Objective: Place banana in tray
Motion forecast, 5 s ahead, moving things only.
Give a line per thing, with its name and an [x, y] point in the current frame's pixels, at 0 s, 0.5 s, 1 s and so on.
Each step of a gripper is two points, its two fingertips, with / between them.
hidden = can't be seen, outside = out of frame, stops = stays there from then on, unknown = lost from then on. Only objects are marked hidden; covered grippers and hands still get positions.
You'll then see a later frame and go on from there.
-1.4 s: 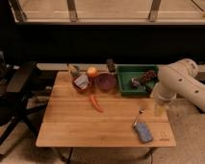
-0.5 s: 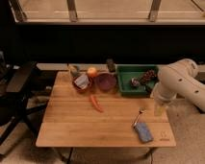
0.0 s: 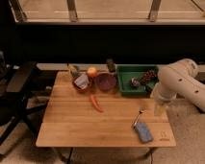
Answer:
robot's right gripper: [158, 116]/[153, 97] [158, 116]/[153, 97] [158, 116]/[153, 97] [147, 120]/[144, 102] [136, 118]/[137, 101] [134, 117]/[136, 100] [130, 112]/[133, 95] [121, 102]/[125, 85] [121, 102]/[125, 85] [112, 94]/[118, 78] [103, 88]/[110, 74]

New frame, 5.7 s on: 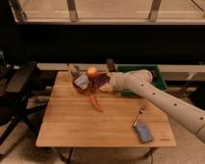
robot's right gripper: [102, 88]/[110, 74] [92, 90]/[100, 77] [84, 89]/[93, 76] [84, 89]/[93, 76] [78, 83]/[87, 71] [75, 76]/[85, 64] [75, 76]/[85, 64] [75, 75]/[84, 63] [75, 74]/[83, 62] [73, 73]/[81, 62] [69, 72]/[78, 61]

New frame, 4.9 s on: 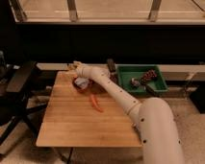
yellow banana: [72, 71] [72, 71] [72, 71] [72, 71] [71, 71] [72, 71] [74, 71] [76, 74] [76, 74] [77, 78] [81, 82]
robot's right gripper: [69, 72]/[77, 61] [69, 73]/[77, 62] [68, 71]/[77, 60] [67, 70]/[75, 60] [68, 67]/[70, 63] [69, 66]/[71, 63] [72, 66]/[74, 64] [73, 69]/[76, 67] [73, 69]/[76, 67] [76, 72]/[79, 69] [80, 75]/[82, 72]

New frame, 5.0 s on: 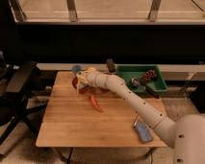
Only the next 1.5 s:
yellow banana: [81, 82] [83, 83] [86, 85] [91, 88]
robot's right gripper: [80, 75]/[82, 72] [80, 76]/[83, 73] [85, 78]/[88, 76] [91, 80]/[94, 78]

